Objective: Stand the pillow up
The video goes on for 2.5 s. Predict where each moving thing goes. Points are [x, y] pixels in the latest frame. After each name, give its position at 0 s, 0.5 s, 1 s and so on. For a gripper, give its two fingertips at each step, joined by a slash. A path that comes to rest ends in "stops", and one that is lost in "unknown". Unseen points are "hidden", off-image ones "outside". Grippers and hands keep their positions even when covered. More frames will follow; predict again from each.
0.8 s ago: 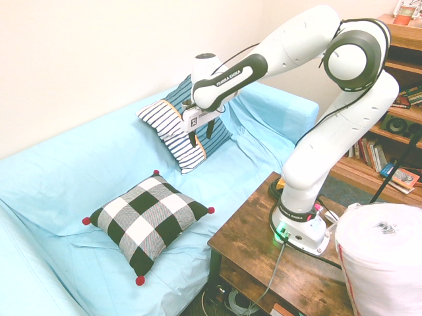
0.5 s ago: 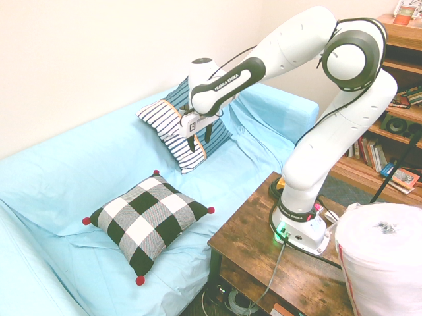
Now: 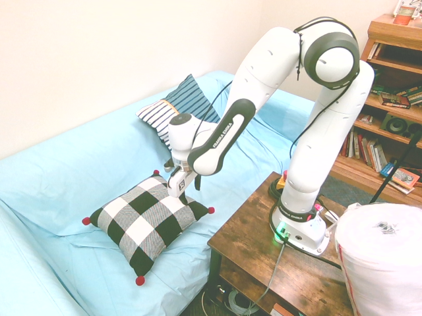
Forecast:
black and white checkered pillow: [146, 221] [146, 221] [146, 220] [137, 210] [120, 192] [108, 181]
robot gripper: [186, 205]/[198, 190] [186, 246]/[196, 226] [174, 253]/[188, 235] [156, 230]/[171, 215] [127, 187]/[144, 175] [112, 158]/[130, 148]

